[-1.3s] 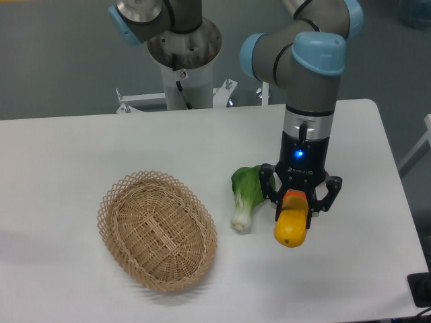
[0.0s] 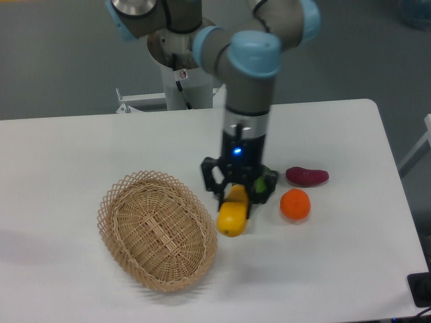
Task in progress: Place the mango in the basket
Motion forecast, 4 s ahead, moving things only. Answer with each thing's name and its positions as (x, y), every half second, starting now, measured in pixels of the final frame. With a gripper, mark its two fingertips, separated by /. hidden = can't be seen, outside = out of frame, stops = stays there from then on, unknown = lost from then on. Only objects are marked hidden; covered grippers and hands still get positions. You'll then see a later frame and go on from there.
yellow mango: (234, 211) (197, 222) (161, 233) (158, 236) stops
gripper: (250, 215)/(223, 208) (202, 221)/(177, 217) (173, 232)/(150, 228) (170, 236)/(148, 232) (170, 236)/(148, 232) (169, 237)/(147, 232) (166, 237)/(144, 232) (171, 240)/(138, 232) (215, 237)/(175, 232)

